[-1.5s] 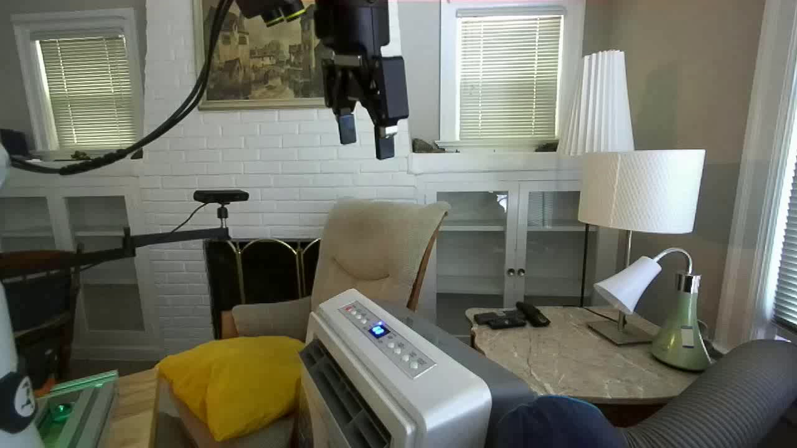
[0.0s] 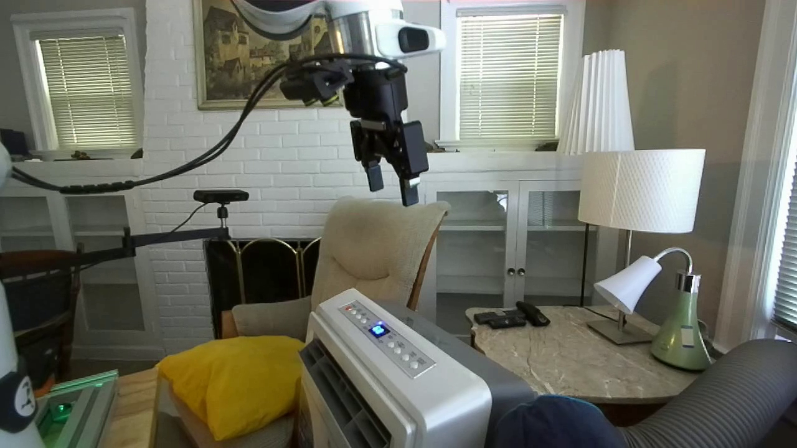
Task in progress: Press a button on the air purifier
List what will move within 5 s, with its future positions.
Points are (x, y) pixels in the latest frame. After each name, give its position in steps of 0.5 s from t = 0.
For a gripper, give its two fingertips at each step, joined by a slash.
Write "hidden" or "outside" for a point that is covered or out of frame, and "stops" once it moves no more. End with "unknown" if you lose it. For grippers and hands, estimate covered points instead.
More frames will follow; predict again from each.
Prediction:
gripper: (411, 205)/(379, 192) (421, 256)/(390, 240) (427, 305)/(396, 285) (425, 314)/(394, 293) (415, 318)/(397, 305) (411, 329)/(410, 328) (414, 345)/(414, 345) (417, 363)/(416, 363) stops

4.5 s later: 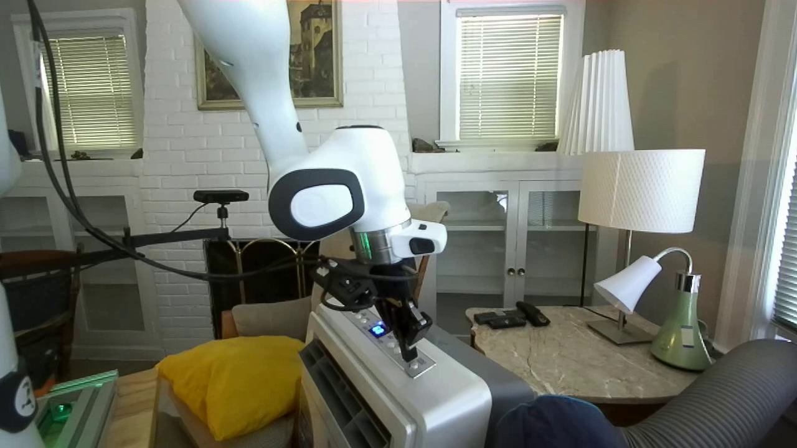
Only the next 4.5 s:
gripper: (410, 357)/(410, 357) (414, 360)/(414, 360) (414, 361)/(413, 361) (411, 360)/(411, 359) (413, 362)/(412, 362) (413, 363)/(412, 362) (421, 367)/(416, 363) (416, 337)/(390, 323) (408, 305)/(372, 288) (407, 308)/(371, 291)

